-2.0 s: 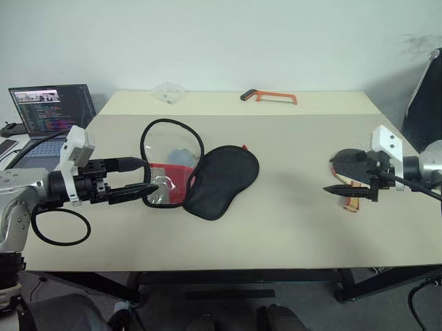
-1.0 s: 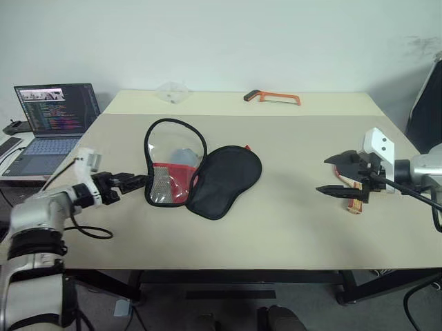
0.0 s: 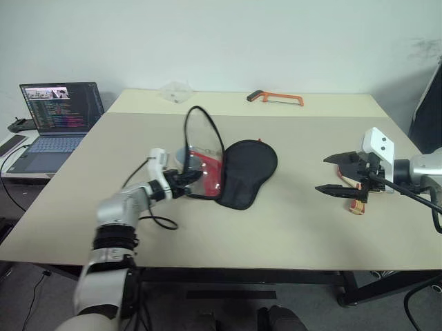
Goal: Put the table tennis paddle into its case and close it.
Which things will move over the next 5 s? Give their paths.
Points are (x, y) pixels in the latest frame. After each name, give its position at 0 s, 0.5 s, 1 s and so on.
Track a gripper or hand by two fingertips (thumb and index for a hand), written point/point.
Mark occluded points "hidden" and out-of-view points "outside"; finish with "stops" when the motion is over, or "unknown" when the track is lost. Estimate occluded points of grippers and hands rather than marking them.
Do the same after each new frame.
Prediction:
black and red paddle case: (229, 163) (260, 152) (278, 150) (264, 155) (260, 157) (259, 158) (253, 158) (253, 158) (247, 158) (253, 157) (249, 157)
table tennis paddle: (358, 176) (358, 176) (355, 174) (355, 174) (355, 174) (354, 173) (349, 171) (347, 171) (331, 105) (276, 137) (271, 147)
blue and white plush keychain: (187, 160) (211, 150) (212, 141) (213, 140) (213, 140) (212, 140) (207, 140) (207, 140) (200, 141) (207, 137) (202, 138)
left gripper: (199, 172)/(203, 173) (240, 156)/(244, 157) (266, 152)/(270, 154) (253, 162)/(258, 163) (220, 162)/(227, 166) (188, 174)/(198, 184) (195, 170)/(204, 181) (195, 170)/(204, 181) (195, 170)/(204, 182) (195, 177)/(205, 188) (195, 177)/(205, 188)
right gripper: (323, 160)/(315, 188) (323, 159)/(315, 187) (325, 161)/(316, 188) (322, 162)/(313, 189) (329, 161)/(328, 183) (346, 166)/(361, 174) (341, 183)/(358, 185) (341, 181)/(351, 182) (323, 126)/(332, 126) (275, 154)/(283, 153) (274, 162)/(282, 161)

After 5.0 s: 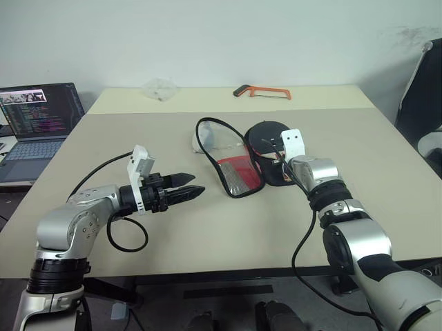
black and red paddle case: (249, 157) (249, 157) (249, 157) (256, 159) (253, 159) (261, 155) (275, 151) (276, 156) (274, 156) (269, 155) (264, 154)
table tennis paddle: (271, 147) (269, 150) (269, 150) (278, 152) (275, 153) (279, 153) (279, 153) (276, 153) (274, 153) (269, 152) (264, 151)
blue and white plush keychain: (202, 138) (202, 138) (202, 138) (210, 139) (207, 140) (211, 139) (211, 140) (208, 140) (206, 140) (203, 140) (200, 141)
left gripper: (195, 177)/(205, 188) (195, 177)/(205, 188) (196, 174)/(207, 185) (187, 163)/(200, 174) (195, 166)/(208, 177) (227, 167)/(235, 171) (263, 157)/(269, 159) (239, 156)/(247, 162) (199, 159)/(210, 173) (196, 173)/(206, 191) (193, 187)/(202, 209)
right gripper: (274, 162)/(282, 161) (273, 165)/(281, 163) (268, 161)/(289, 159) (307, 162)/(294, 182) (309, 159)/(295, 183) (314, 157)/(298, 182) (331, 121)/(309, 141) (327, 129)/(311, 139) (313, 149)/(308, 152) (296, 151)/(292, 157) (280, 154)/(276, 162)

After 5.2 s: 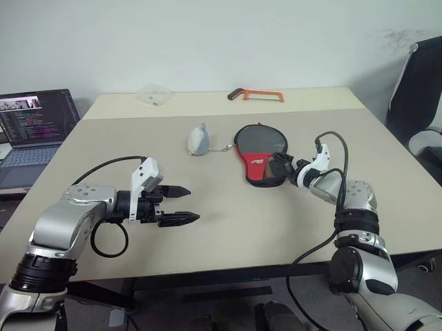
black and red paddle case: (262, 154) (262, 154) (260, 154) (258, 154) (256, 153) (254, 153) (251, 155) (248, 161) (243, 193) (244, 211) (244, 217)
table tennis paddle: (262, 151) (262, 151) (261, 152) (259, 151) (257, 150) (255, 150) (253, 152) (249, 157) (244, 188) (245, 205) (245, 211)
blue and white plush keychain: (198, 141) (198, 141) (197, 141) (198, 141) (197, 141) (196, 141) (197, 141) (198, 141) (204, 149) (206, 157) (204, 161)
right gripper: (274, 154)/(270, 164) (278, 155)/(270, 164) (270, 158)/(267, 168) (266, 156)/(263, 167) (264, 155)/(261, 166) (259, 156)/(257, 165) (251, 160)/(251, 168) (249, 172)/(249, 179) (251, 206)/(251, 214) (254, 225)/(254, 233) (254, 233)/(254, 241)

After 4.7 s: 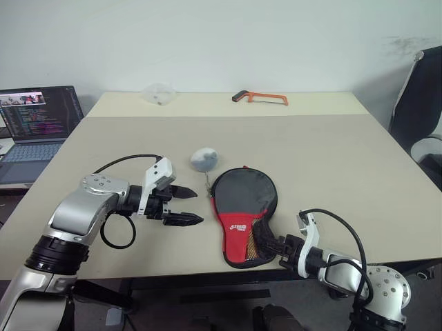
black and red paddle case: (244, 216) (244, 218) (244, 220) (251, 220) (251, 220) (249, 221) (249, 221) (249, 221) (249, 221) (250, 221) (253, 221)
table tennis paddle: (245, 210) (245, 212) (245, 214) (252, 214) (252, 214) (250, 215) (249, 215) (249, 215) (249, 215) (251, 215) (254, 215)
blue and white plush keychain: (204, 160) (204, 161) (205, 163) (213, 161) (214, 161) (212, 163) (215, 163) (222, 153) (246, 141) (269, 145) (278, 138)
white handheld controller: hidden hidden hidden hidden hidden hidden hidden hidden hidden (7, 152) (17, 144)
left gripper: (198, 195)/(204, 219) (197, 196)/(203, 220) (198, 196)/(204, 220) (194, 193)/(201, 216) (193, 164)/(206, 183) (202, 158)/(217, 174) (215, 159)/(223, 171) (220, 149)/(228, 160) (241, 138)/(249, 149) (265, 141)/(271, 152) (273, 137)/(278, 147)
right gripper: (254, 230)/(254, 238) (253, 234)/(253, 243) (252, 245)/(252, 252) (300, 241)/(294, 245) (266, 201)/(253, 207) (248, 193)/(233, 201) (247, 198)/(233, 207) (246, 200)/(232, 209) (244, 200)/(230, 210) stops
human hand: outside outside outside outside outside outside outside outside outside (9, 171)/(17, 141) (27, 163)/(32, 132)

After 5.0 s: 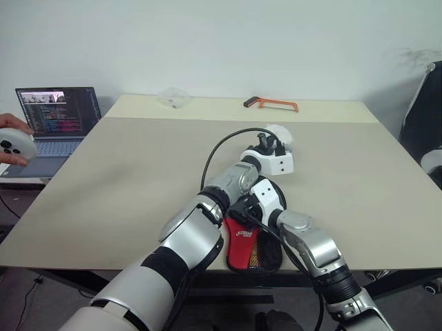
blue and white plush keychain: (278, 138) (280, 158) (280, 172) (281, 174) (282, 173) (283, 173) (284, 175) (283, 177) (295, 177) (319, 190) (330, 222)
white handheld controller: (17, 144) (6, 161) hidden hidden hidden hidden hidden hidden hidden hidden hidden
left gripper: (273, 137)/(278, 147) (276, 155)/(281, 165) (275, 165)/(281, 177) (263, 166)/(270, 182) (254, 174)/(264, 193) (249, 187)/(261, 206) (252, 191)/(267, 211) (253, 192)/(270, 213) (255, 193)/(271, 213) (258, 194)/(274, 215) (261, 196)/(276, 218)
right gripper: (242, 201)/(229, 212) (243, 201)/(230, 212) (241, 202)/(227, 213) (249, 191)/(234, 203) (274, 160)/(255, 173) (300, 141)/(279, 152) (290, 159)/(273, 164) (283, 170)/(271, 173) (294, 172)/(285, 176) (320, 183)/(313, 191) (334, 216)/(329, 227)
human hand: (27, 163)/(32, 132) (9, 175)/(28, 149) outside outside outside outside outside outside outside outside outside

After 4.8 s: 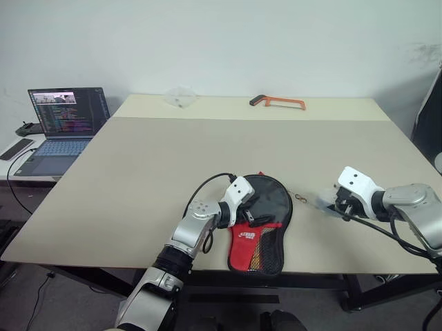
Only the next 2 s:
blue and white plush keychain: (332, 203) (327, 251) (322, 299) (319, 308) (321, 274)
left gripper: (260, 195)/(275, 217) (262, 197)/(277, 219) (264, 199)/(279, 222) (264, 201)/(279, 225) (264, 204)/(278, 228)
right gripper: (336, 197)/(329, 207) (331, 244)/(328, 257) (326, 290)/(328, 308) (323, 298)/(326, 318) (323, 263)/(325, 284)

